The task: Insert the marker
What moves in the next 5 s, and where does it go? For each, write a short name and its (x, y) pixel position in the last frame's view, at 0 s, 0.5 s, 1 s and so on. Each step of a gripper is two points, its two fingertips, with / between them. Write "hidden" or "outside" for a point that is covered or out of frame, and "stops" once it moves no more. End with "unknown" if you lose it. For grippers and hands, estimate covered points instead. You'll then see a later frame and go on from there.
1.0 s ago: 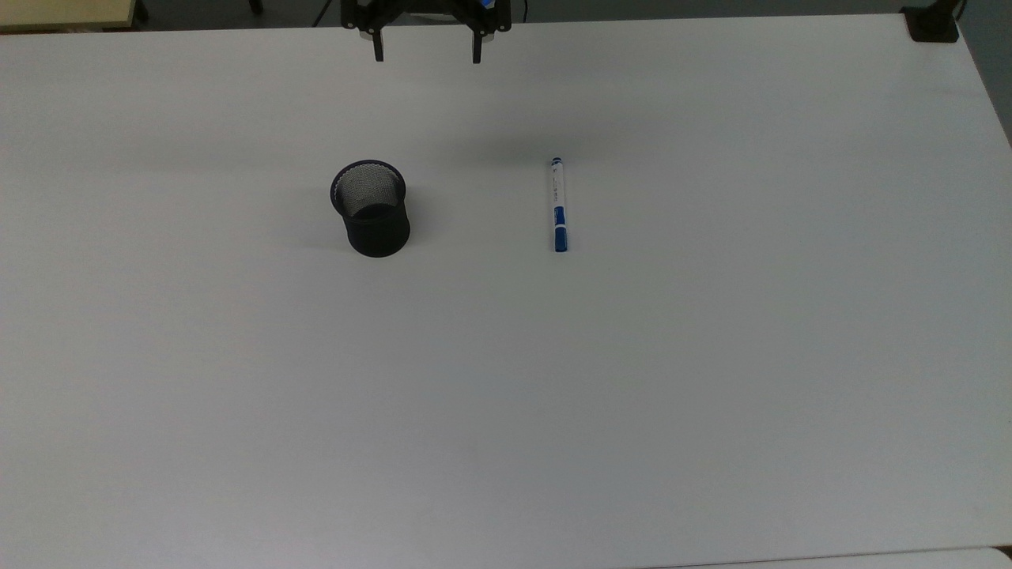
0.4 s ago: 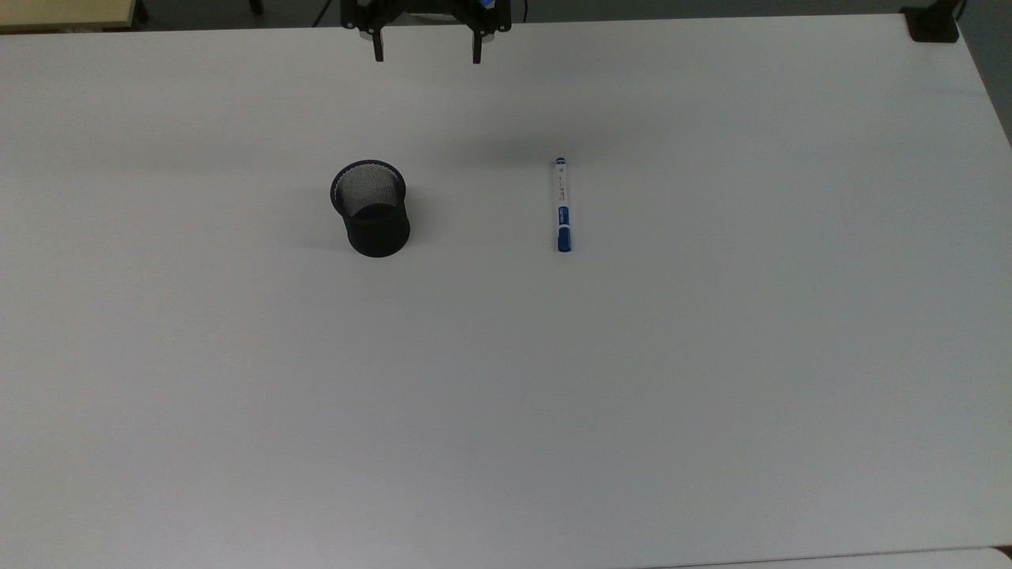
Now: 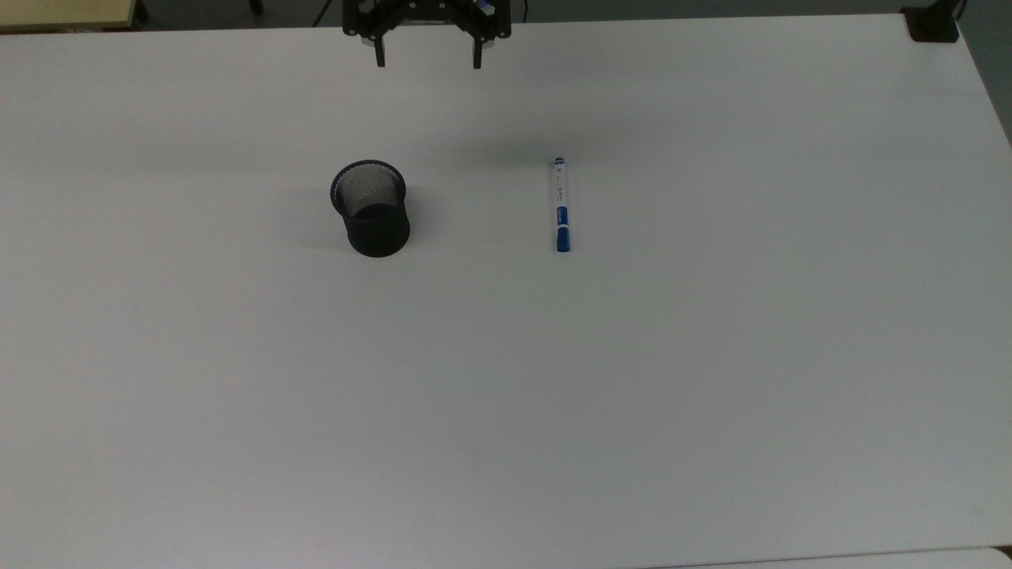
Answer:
blue and white marker: (561, 204) (561, 204) (561, 204) (562, 204) (562, 208) (511, 223) (370, 208) (326, 187) (366, 212) stops
gripper: (387, 62)/(474, 64) (465, 130)/(541, 123) (516, 192)/(582, 191) (548, 230)/(585, 230) (565, 239)/(579, 239) (538, 258)/(552, 259) (359, 228)/(375, 230) (312, 206)/(327, 208) (353, 232)/(369, 233) (341, 231)/(400, 235) (392, 170)/(474, 171)

